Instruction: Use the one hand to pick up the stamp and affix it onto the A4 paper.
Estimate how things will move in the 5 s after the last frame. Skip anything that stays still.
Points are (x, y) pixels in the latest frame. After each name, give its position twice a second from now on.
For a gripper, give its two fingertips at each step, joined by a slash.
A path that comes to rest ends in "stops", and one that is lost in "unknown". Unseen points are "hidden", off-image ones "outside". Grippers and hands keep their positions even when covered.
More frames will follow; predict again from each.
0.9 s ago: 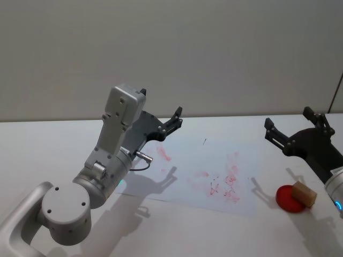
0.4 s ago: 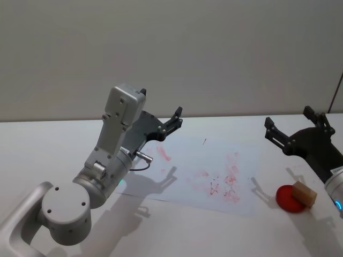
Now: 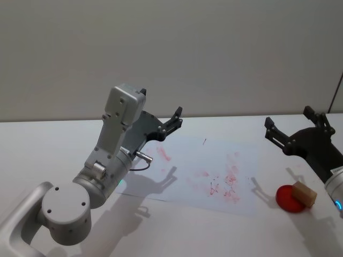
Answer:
wooden stamp: (303, 195) (303, 195) (303, 195) (303, 195) (303, 195) (303, 195) (304, 195) (304, 194) (301, 188) (274, 166) (243, 157)
robot's right gripper: (268, 122)/(305, 111) (268, 122)/(305, 111) (268, 122)/(304, 111) (276, 140)/(311, 128) (291, 170)/(326, 156) (295, 191)/(328, 175) (292, 200)/(322, 184) (297, 199)/(313, 189) (301, 196)/(307, 192) (273, 167)/(280, 163) (238, 159)/(245, 154)

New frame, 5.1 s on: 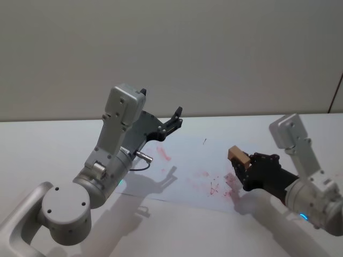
wooden stamp: (238, 158) (229, 173) (228, 180) (230, 180) (227, 147) (264, 138) (296, 155) (303, 170) (300, 181) (295, 188) (295, 189)
robot's right gripper: (235, 162)/(242, 157) (226, 177)/(232, 172) (225, 185)/(231, 181) (227, 185)/(234, 181) (223, 152)/(229, 149) (256, 134)/(263, 132) (290, 158)/(297, 156) (298, 173)/(306, 171) (296, 184)/(303, 182) (286, 189)/(301, 182) (278, 193)/(306, 180)

